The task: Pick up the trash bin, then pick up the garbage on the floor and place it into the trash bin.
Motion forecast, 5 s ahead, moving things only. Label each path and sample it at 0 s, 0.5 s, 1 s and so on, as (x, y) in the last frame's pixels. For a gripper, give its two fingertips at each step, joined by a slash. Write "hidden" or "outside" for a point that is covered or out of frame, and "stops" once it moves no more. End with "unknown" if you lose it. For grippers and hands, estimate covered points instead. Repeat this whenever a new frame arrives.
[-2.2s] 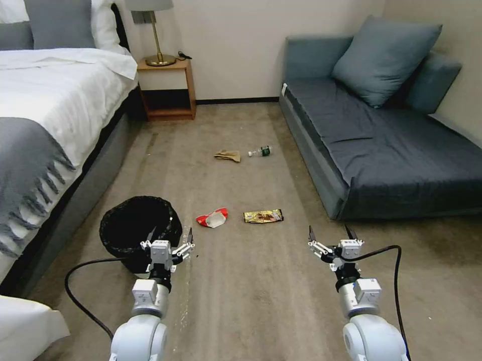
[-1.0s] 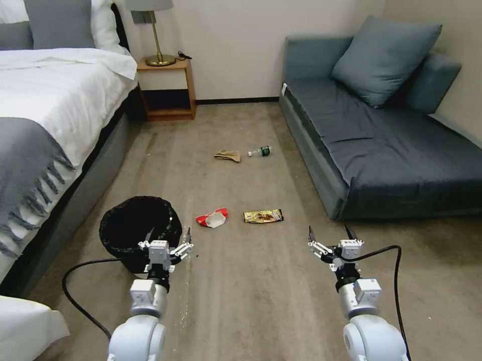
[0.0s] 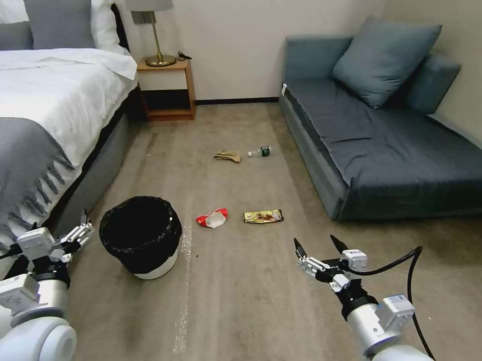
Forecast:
trash bin with black liner: (141, 237) (141, 237) (141, 237) (141, 237) (143, 237) (146, 237) (139, 233) (113, 235) (87, 236) stops
red and white wrapper: (212, 218) (212, 218) (212, 218) (212, 218) (212, 218) (212, 218) (212, 218) (212, 218) (212, 218) (212, 223) (211, 228)
robot's left gripper: (37, 224)/(85, 211) (47, 226)/(84, 207) (78, 243)/(103, 222) (97, 260)/(116, 237) (110, 256)/(123, 238) (117, 253)/(120, 249) (107, 251)/(107, 251) (64, 239)/(65, 238) (43, 249)/(44, 248) (44, 252)/(45, 252) (49, 249)/(50, 248)
robot's right gripper: (332, 237)/(296, 240) (328, 238)/(293, 241) (332, 239)/(297, 243) (342, 240)/(305, 244) (338, 243)/(302, 246) (338, 243)/(302, 247) (331, 246)/(295, 250) (321, 242)/(287, 246) (314, 245)/(282, 246) (311, 245)/(279, 247) (310, 246)/(279, 249)

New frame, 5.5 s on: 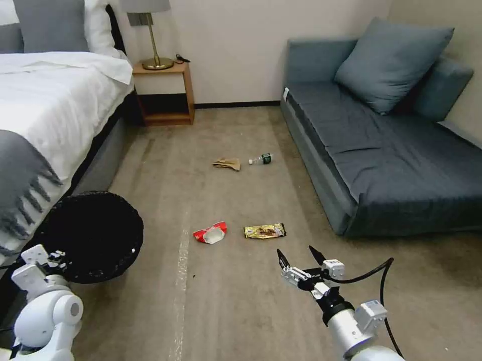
trash bin with black liner: (90, 237) (89, 238) (91, 238) (94, 240) (94, 243) (94, 246) (91, 249) (91, 254) (93, 258) stops
red and white wrapper: (211, 233) (210, 245) (208, 256) (206, 269) (205, 283) (203, 293) stops
yellow snack wrapper: (264, 231) (266, 243) (267, 254) (269, 267) (270, 280) (270, 291) stops
crumpled brown paper: (227, 164) (227, 171) (227, 176) (226, 183) (226, 190) (225, 195) stops
robot's left gripper: (50, 249)/(51, 248) (48, 250)/(49, 250) (48, 252)/(49, 251) (52, 250)/(53, 249) (54, 253)/(54, 252) (53, 254)/(53, 253) (50, 258)/(51, 258) (43, 261)/(44, 261) (46, 267)/(47, 266) stops
robot's right gripper: (310, 248)/(279, 251) (308, 251)/(277, 255) (307, 253)/(275, 258) (305, 256)/(273, 261) (304, 258)/(273, 264) (303, 255)/(273, 263) (266, 252)/(248, 275) (218, 259)/(208, 287) (195, 286)/(189, 316) (201, 279)/(197, 307) (204, 286)/(201, 301)

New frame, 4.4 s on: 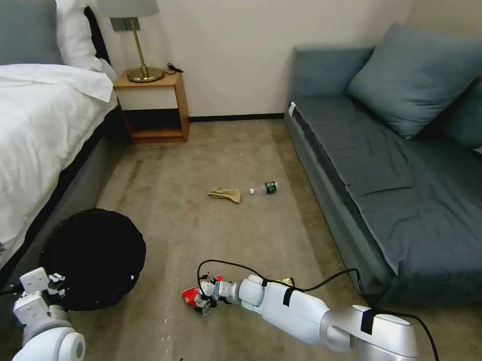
trash bin with black liner: (93, 259) (92, 259) (92, 262) (94, 263) (101, 263) (110, 263) (118, 262) (129, 258) (128, 259) stops
red and white wrapper: (203, 293) (204, 291) (206, 291) (190, 261) (165, 244) (143, 246) (120, 249) (128, 254) (133, 269) (133, 257) (135, 257)
robot's left gripper: (45, 268)/(46, 267) (44, 268)/(45, 267) (44, 271)/(45, 271) (49, 273)/(49, 273) (55, 275)/(56, 275) (66, 270)/(67, 269) (75, 268)/(76, 267) (92, 263)/(92, 263) (88, 264)/(89, 264) (82, 263)/(83, 263) (84, 266)/(84, 265)
robot's right gripper: (200, 279)/(195, 308) (204, 284)/(201, 302) (204, 293)/(204, 295) (190, 263)/(190, 264) (143, 234)/(143, 235) (129, 251)/(129, 252) (122, 252)/(121, 253) (131, 243)/(124, 251) (133, 236)/(113, 259) (149, 234)/(126, 264) (231, 251)/(221, 279)

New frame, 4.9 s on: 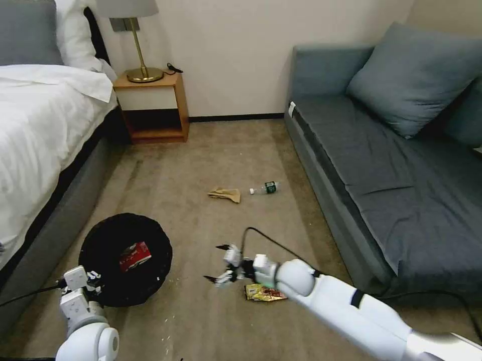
red and white wrapper: (135, 256) (134, 259) (135, 257) (135, 258) (136, 257) (136, 257) (138, 258) (139, 253) stops
yellow snack wrapper: (270, 291) (270, 291) (270, 291) (270, 291) (272, 292) (270, 285) (225, 265) (138, 245) (128, 235) (125, 243) (119, 253)
robot's left gripper: (83, 265)/(84, 265) (83, 268)/(84, 268) (84, 267)/(85, 266) (84, 267)/(85, 267) (86, 267)/(87, 267) (85, 267)/(86, 267) (87, 268)/(88, 268) (90, 260)/(91, 260) (90, 258)/(91, 258) (92, 258)/(93, 258) (85, 265)/(85, 264)
robot's right gripper: (218, 248)/(206, 276) (252, 267)/(248, 295) (268, 273)/(267, 300) (268, 278)/(267, 301) (268, 287)/(268, 296) (265, 285)/(265, 285) (227, 263)/(227, 263) (126, 239)/(126, 239) (124, 222)/(124, 222) (121, 239)/(116, 243) (129, 243)/(110, 261)

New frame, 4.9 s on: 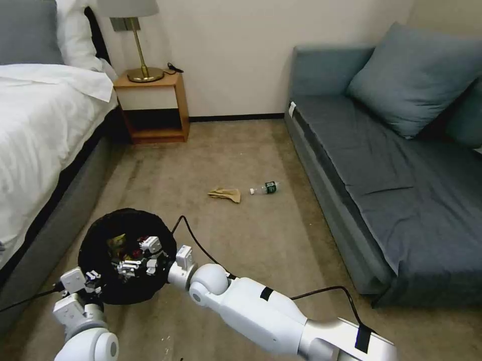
trash bin with black liner: (127, 256) (123, 259) (115, 263) (110, 264) (107, 255) (111, 253) (113, 253) (115, 256) (115, 257) (112, 261) (112, 263)
red and white wrapper: (138, 249) (138, 253) (130, 255) (124, 256) (122, 247) (125, 246) (127, 246) (128, 248) (128, 249) (125, 253) (125, 254)
yellow snack wrapper: (120, 252) (112, 257) (102, 259) (96, 258) (94, 248) (97, 246) (99, 247) (101, 249) (100, 251) (97, 255) (97, 256)
crumpled brown paper: (225, 195) (225, 195) (225, 195) (225, 195) (225, 195) (225, 195) (225, 195) (225, 198) (225, 204) (225, 211) (225, 218)
robot's left gripper: (85, 264)/(86, 264) (83, 269)/(83, 268) (74, 272)/(75, 272) (64, 274)/(65, 274) (61, 263)/(61, 263) (67, 260)/(68, 260) (68, 260)/(69, 260) (71, 263)/(72, 262) (72, 264)/(73, 263) (68, 269)/(69, 269) (68, 271)/(69, 270)
robot's right gripper: (125, 242)/(107, 258) (144, 237)/(118, 262) (219, 219)/(196, 235) (275, 235)/(252, 242) (278, 240)/(255, 248) (292, 238)/(268, 245) (294, 236)/(270, 244) (294, 236)/(270, 244) (291, 236)/(267, 244) (288, 237)/(265, 246) (287, 240)/(263, 249)

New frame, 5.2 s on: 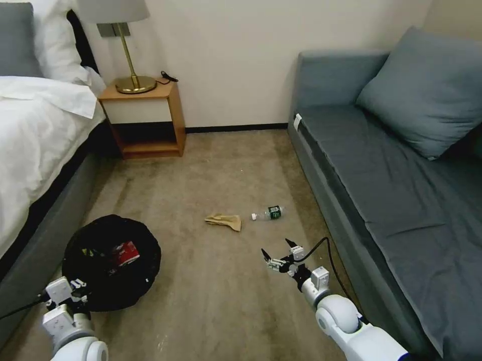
trash bin with black liner: (111, 263) (113, 262) (114, 262) (114, 262) (112, 265) (114, 264) (114, 267) (114, 269) (115, 267) (115, 267) (121, 265)
yellow snack wrapper: (96, 256) (98, 256) (99, 256) (100, 257) (97, 260) (99, 260) (99, 263) (100, 265) (101, 263) (101, 262) (107, 260)
crumpled brown paper: (224, 221) (224, 232) (224, 242) (223, 254) (222, 267) (223, 278) (223, 278) (223, 278) (222, 276) (220, 274) (170, 245)
robot's left gripper: (68, 272)/(69, 271) (66, 272)/(67, 272) (72, 271)/(73, 271) (73, 273)/(73, 272) (69, 275)/(70, 275) (73, 274)/(74, 274) (73, 278)/(74, 277) (74, 279)/(75, 279) (74, 278)/(75, 278) (74, 277)/(75, 277) (80, 275)/(81, 274)
robot's right gripper: (286, 240)/(263, 250) (282, 240)/(259, 251) (271, 238)/(249, 252) (255, 238)/(236, 255) (244, 233)/(227, 251) (239, 238)/(224, 259) (237, 249)/(226, 272) (231, 258)/(222, 282) (232, 268)/(228, 282) (227, 272)/(227, 273) (185, 235)/(185, 235)

